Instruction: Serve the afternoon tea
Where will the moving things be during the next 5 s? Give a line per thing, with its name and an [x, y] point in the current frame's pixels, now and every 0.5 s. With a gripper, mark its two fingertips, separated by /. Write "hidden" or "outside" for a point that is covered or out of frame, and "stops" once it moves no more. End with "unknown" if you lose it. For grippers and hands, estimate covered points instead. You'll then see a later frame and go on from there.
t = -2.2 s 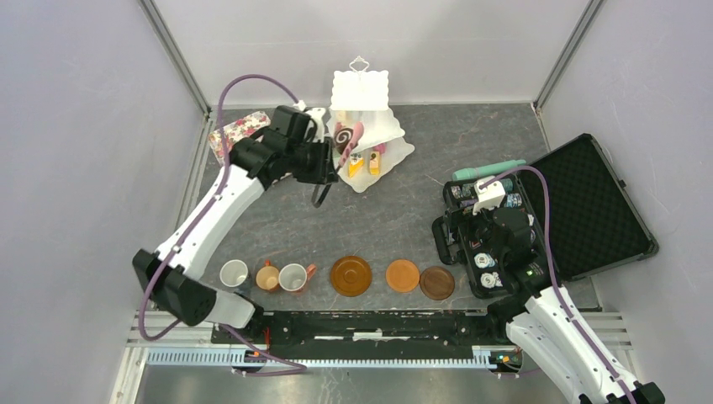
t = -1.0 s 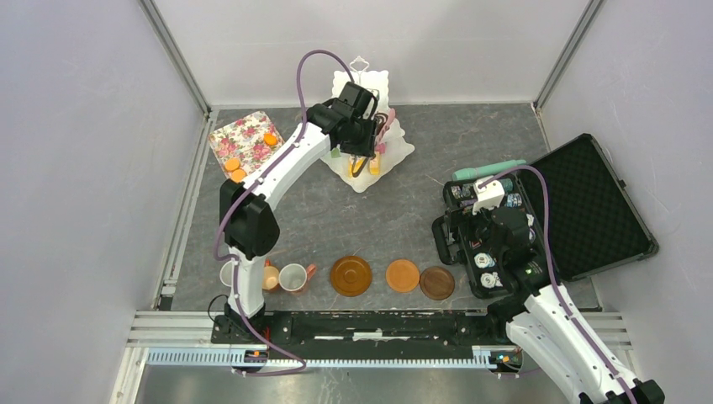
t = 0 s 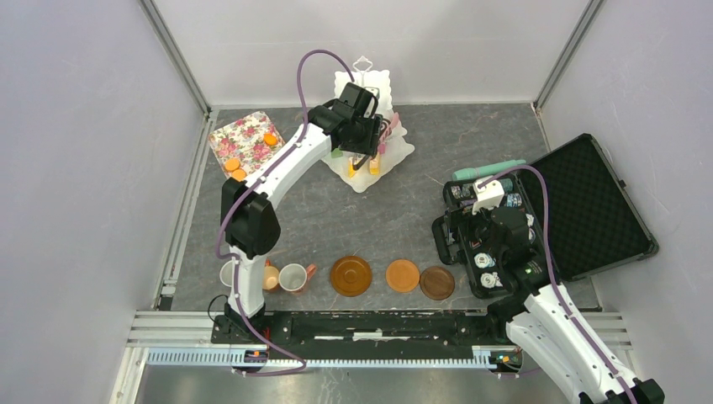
pink-tipped tongs: [372, 141] [371, 136] [369, 137] [367, 136] [349, 150] [330, 165] [300, 174] [255, 159] [260, 140] stops
robot's left gripper: [360, 150]/[376, 153] [358, 145]/[374, 147] [356, 148]/[372, 150] [354, 144]/[371, 147] [359, 140]/[374, 142] [340, 155]/[355, 158] [297, 189]/[311, 190] [255, 175]/[268, 170] [261, 155]/[273, 150] stops

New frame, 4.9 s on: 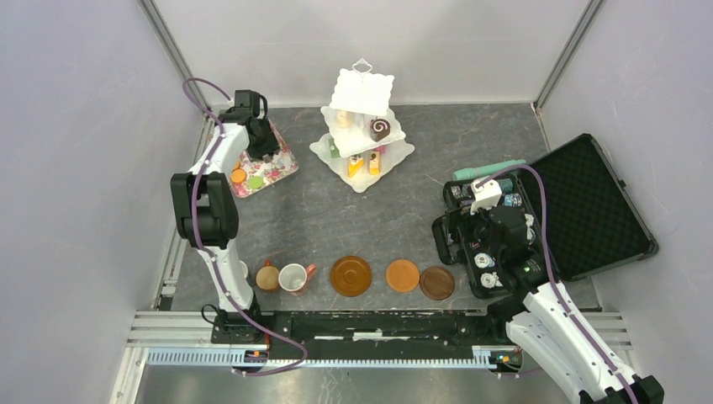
pink-tipped tongs: [265, 142] [260, 139] [255, 137] [246, 139] [263, 122] [305, 106] [329, 103] [334, 102] [336, 102] [326, 103] [285, 126]
orange flower-shaped pastry: hidden hidden hidden [248, 125] [274, 99] [319, 79] [344, 79] [349, 79] [353, 87] stops
robot's left gripper: [264, 158]/[276, 153] [264, 158]/[274, 154] [256, 158]/[266, 153] [244, 155]/[254, 150] [259, 139]/[271, 135] [302, 113]/[314, 112] [325, 118]/[336, 117] [330, 113]/[341, 112] [329, 113]/[343, 113] [321, 114]/[336, 113] [287, 127]/[303, 127]

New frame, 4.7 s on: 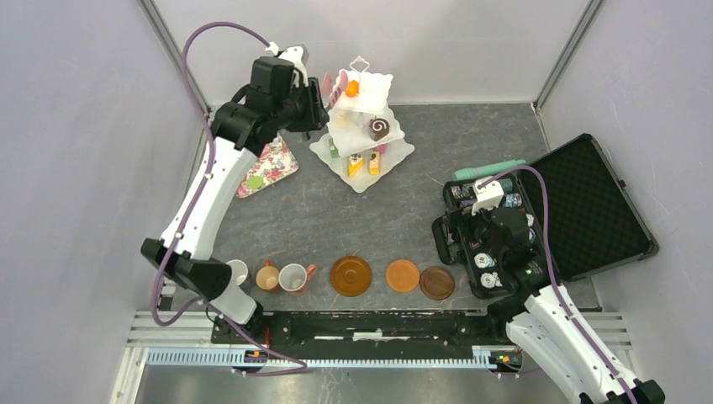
pink-tipped tongs: [321, 104] [267, 137] [246, 163] [245, 179] [246, 181] [247, 182] [252, 174] [286, 141] [338, 113] [356, 117] [354, 113]
green round macaron: [255, 182] [255, 182] hidden hidden hidden hidden hidden [295, 122] [357, 88] [374, 97] [372, 98]
robot's left gripper: [313, 118]/[328, 117] [266, 144]/[282, 142] [245, 197]/[259, 192] [243, 198]/[258, 193] [245, 200]/[259, 193] [247, 199]/[258, 195] [249, 194]/[260, 189] [283, 150]/[296, 148] [331, 127]/[344, 128] [348, 129]/[360, 130] [345, 127]/[360, 128]

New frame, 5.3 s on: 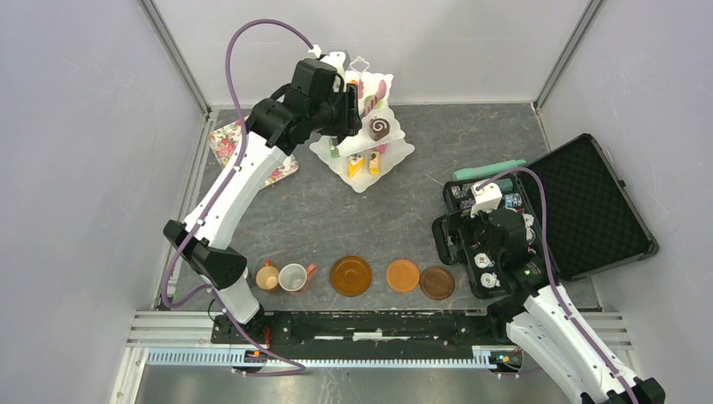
pink-tipped tongs: [354, 110] [348, 109] [263, 142] [240, 165] [233, 174] [234, 176] [235, 177] [231, 172] [235, 177] [238, 179] [246, 165]
round orange biscuit: hidden hidden [237, 175] hidden hidden hidden hidden hidden hidden hidden [254, 146]
robot's left gripper: [344, 123]/[361, 124] [337, 121]/[353, 122] [252, 158]/[270, 155] [230, 190]/[245, 182] [234, 191]/[248, 183] [233, 194]/[247, 186] [236, 196]/[249, 189] [230, 189]/[243, 182] [238, 195]/[250, 188] [241, 197]/[253, 191] [243, 187]/[254, 181]

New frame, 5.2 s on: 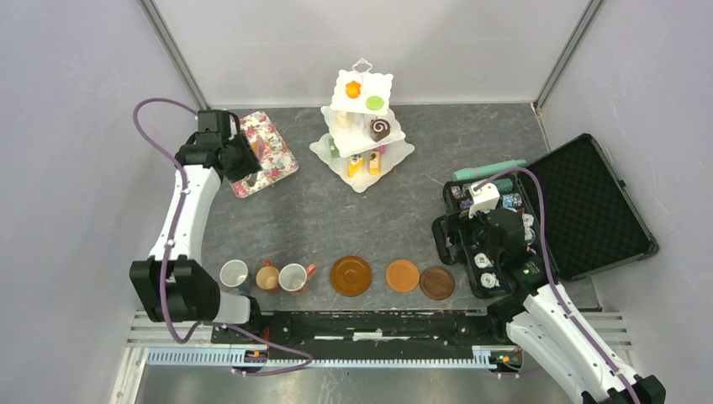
pink-tipped tongs: [250, 160] [337, 111] [364, 102] [378, 95] [377, 96] [377, 97] [380, 98] [380, 102] [351, 123] [279, 153] [241, 174]
round orange biscuit: [254, 146] [356, 81] [379, 76] [388, 70] hidden hidden hidden hidden [379, 85] stops
robot's left gripper: [250, 174]/[261, 168] [330, 126]/[342, 126] [371, 118]/[384, 120] [368, 108]/[381, 109] [363, 109]/[376, 111] [363, 108]/[378, 109] [362, 107]/[379, 109] [378, 110]/[390, 112] [346, 137]/[359, 141] [272, 166]/[287, 166] [239, 190]/[253, 184]

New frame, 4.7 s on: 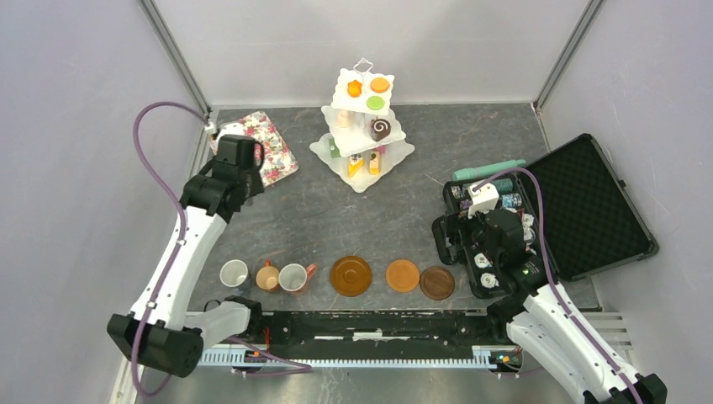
pink-tipped tongs: [247, 174] [237, 174] [234, 171] [233, 167] [233, 164] [230, 161] [244, 150] [292, 132] [333, 116] stops
robot's left gripper: [240, 185]/[255, 181] [238, 192]/[251, 185] [237, 188]/[248, 180] [234, 181]/[245, 172] [233, 179]/[244, 170] [234, 179]/[242, 172] [234, 157]/[243, 150] [300, 129]/[312, 127] [327, 132]/[338, 131] stops

